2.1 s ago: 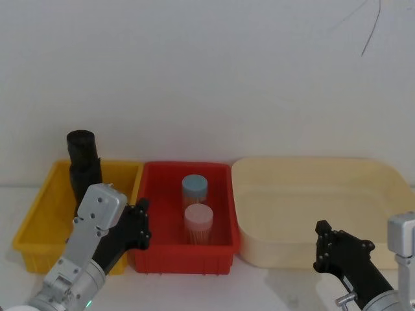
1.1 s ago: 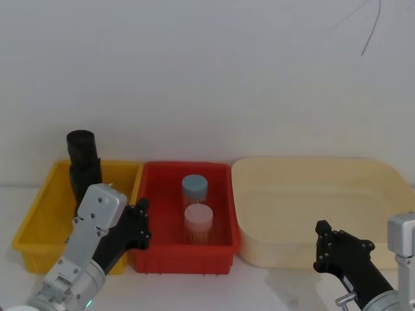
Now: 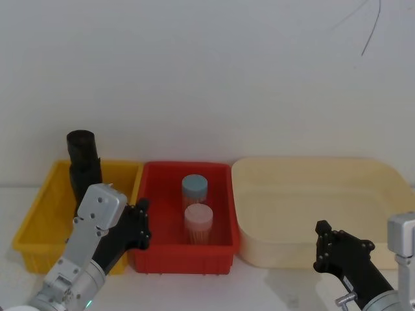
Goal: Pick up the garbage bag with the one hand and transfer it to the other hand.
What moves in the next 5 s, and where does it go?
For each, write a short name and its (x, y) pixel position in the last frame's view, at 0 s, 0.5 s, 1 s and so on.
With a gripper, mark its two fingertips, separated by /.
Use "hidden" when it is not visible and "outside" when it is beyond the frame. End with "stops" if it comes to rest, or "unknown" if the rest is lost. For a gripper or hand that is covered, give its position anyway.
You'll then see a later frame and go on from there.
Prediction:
left gripper: (142, 200)/(147, 203) (142, 200)/(147, 203) (141, 199)/(149, 202) (136, 194)/(157, 205) (127, 189)/(166, 210) (125, 184)/(167, 207) (114, 167)/(159, 190) (81, 156)/(130, 177) (34, 170)/(86, 190) (33, 173)/(81, 193) (41, 173)/(86, 190)
right gripper: (318, 225)/(324, 222) (318, 225)/(324, 222) (316, 223)/(325, 221) (307, 223)/(332, 218) (299, 226)/(341, 217) (297, 223)/(342, 213) (294, 207)/(339, 196) (274, 191)/(318, 178) (237, 192)/(279, 177) (211, 196)/(252, 177) (196, 195)/(238, 176)

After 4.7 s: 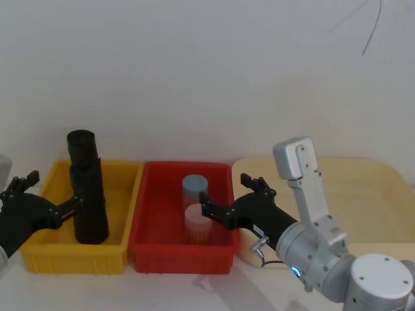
left gripper: (36, 174)/(82, 192) (44, 172)/(88, 189) (60, 171)/(100, 187) (73, 171)/(110, 185) (77, 171)/(113, 184) (78, 171)/(115, 183) (79, 171)/(115, 183) (79, 171)/(114, 183) (79, 171)/(114, 182) (80, 172)/(111, 181) (80, 173)/(106, 179)
right gripper: (202, 195)/(244, 176) (193, 195)/(234, 176) (189, 194)/(230, 175) (188, 195)/(228, 177) (184, 202)/(223, 182) (182, 209)/(218, 187) (182, 213)/(217, 191) (181, 216)/(214, 195) (179, 218)/(211, 199) (180, 219)/(208, 201) (182, 217)/(205, 201)

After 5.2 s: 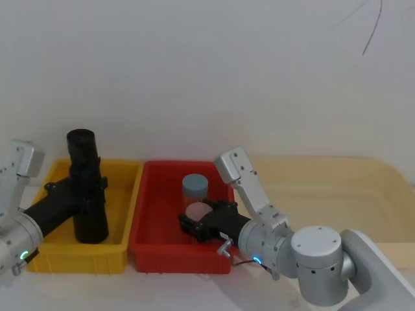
black garbage bag roll: (88, 202) (86, 196) (89, 150) (130, 120) (178, 100) (231, 104) (263, 116) (274, 125) (280, 130) stops
pink-lidded toothpick jar: (198, 224) (199, 219) (211, 182) (255, 151) (301, 135) (342, 152) (354, 174) (346, 197) (343, 206) stops
left gripper: (80, 174)/(105, 179) (78, 167)/(104, 173) (79, 124)/(108, 130) (120, 95)/(149, 102) (169, 74)/(196, 82) (225, 77)/(248, 87) (259, 88)/(282, 99) (270, 97)/(294, 109) (276, 102)/(299, 114) stops
right gripper: (182, 217)/(205, 201) (183, 212)/(206, 196) (195, 170)/(222, 154) (239, 137)/(268, 124) (286, 119)/(317, 110) (327, 136)/(359, 130) (341, 151)/(375, 145) (339, 155)/(380, 148) (333, 160)/(374, 150) (316, 169)/(354, 154) (299, 174)/(335, 155)

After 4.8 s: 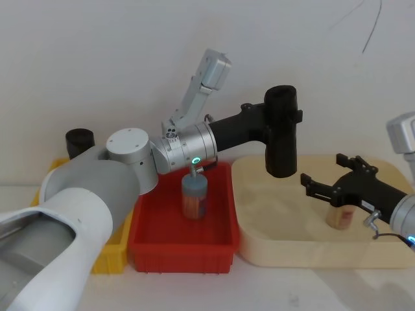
black garbage bag roll: (281, 132) (281, 132) (281, 132) (281, 132) (281, 132) (281, 132) (278, 132) (276, 132) (278, 131) (292, 140) (319, 164)
left gripper: (278, 103)/(301, 115) (278, 103)/(301, 115) (278, 103)/(301, 115) (278, 103)/(301, 115) (278, 103)/(301, 115) (278, 103)/(301, 115) (278, 103)/(301, 115) (279, 103)/(302, 116) (281, 102)/(306, 119) (281, 100)/(309, 122) (281, 100)/(309, 122)
right gripper: (303, 177)/(339, 157) (293, 170)/(329, 152) (283, 164)/(320, 147) (272, 157)/(310, 143) (265, 156)/(301, 139) (255, 153)/(291, 137) (257, 149)/(287, 138) (258, 147)/(284, 139) (260, 146)/(286, 138) (277, 141)/(306, 133) (311, 134)/(345, 126)

